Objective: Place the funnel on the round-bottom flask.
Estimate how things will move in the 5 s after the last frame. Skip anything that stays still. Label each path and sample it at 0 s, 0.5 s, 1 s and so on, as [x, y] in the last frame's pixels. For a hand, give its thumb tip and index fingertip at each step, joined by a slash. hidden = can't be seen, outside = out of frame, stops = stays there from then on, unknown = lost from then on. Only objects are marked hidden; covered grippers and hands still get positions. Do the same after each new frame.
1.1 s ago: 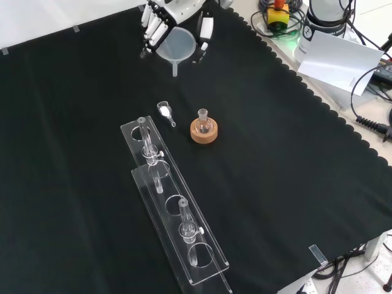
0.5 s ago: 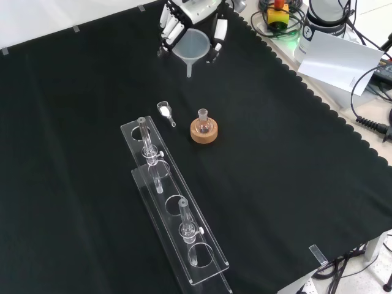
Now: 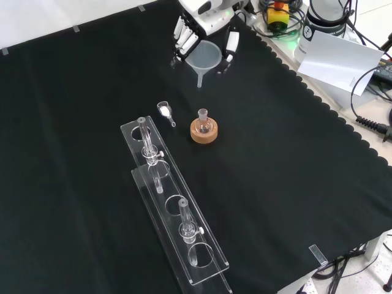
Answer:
translucent plastic funnel: [203, 59] [205, 66] [206, 71] [206, 76] [204, 80] [203, 85] [202, 86] [202, 88] [202, 90] [202, 91] [202, 93]
white five-fingered robot hand: [221, 72]/[173, 64] [223, 79]/[176, 72] [223, 84]/[178, 77] [223, 87]/[178, 81] [222, 91]/[176, 86] [221, 96]/[175, 90] [219, 97]/[174, 92] [219, 99]/[174, 94] [219, 100]/[175, 95] [219, 102]/[175, 97] [220, 104]/[176, 99]

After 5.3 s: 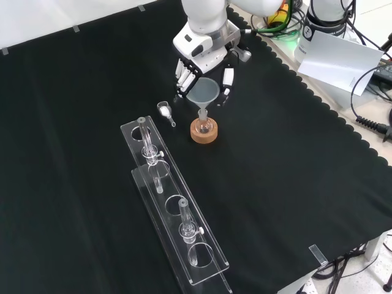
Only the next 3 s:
white five-fingered robot hand: [220, 105]/[176, 100] [220, 105]/[176, 101] [221, 106]/[177, 102] [223, 106]/[177, 102] [225, 107]/[178, 103] [229, 105]/[171, 97] [228, 94]/[175, 84]

